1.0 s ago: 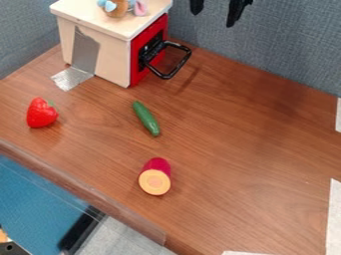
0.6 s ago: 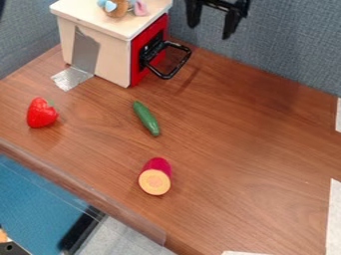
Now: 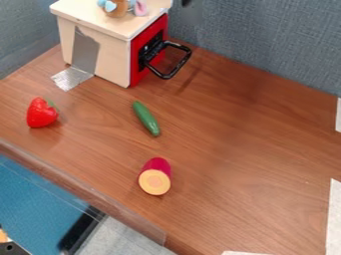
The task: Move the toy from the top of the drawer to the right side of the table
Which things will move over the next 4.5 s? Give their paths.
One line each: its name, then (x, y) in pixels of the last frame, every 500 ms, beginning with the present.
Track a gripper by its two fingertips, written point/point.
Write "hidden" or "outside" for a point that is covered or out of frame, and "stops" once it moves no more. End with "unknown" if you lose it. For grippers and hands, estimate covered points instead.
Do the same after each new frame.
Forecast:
blue and brown plush mouse: (123, 4) (123, 4) (123, 4) (123, 4) (123, 3) (146, 6) (196, 43) (228, 101) (224, 145) (226, 155)
black robot gripper: (152, 0)/(184, 6) outside outside outside (108, 3)/(131, 15) (130, 3)/(151, 16) (179, 39)/(201, 54) (208, 101)/(230, 117) (204, 144)/(229, 161) (199, 147)/(238, 167)

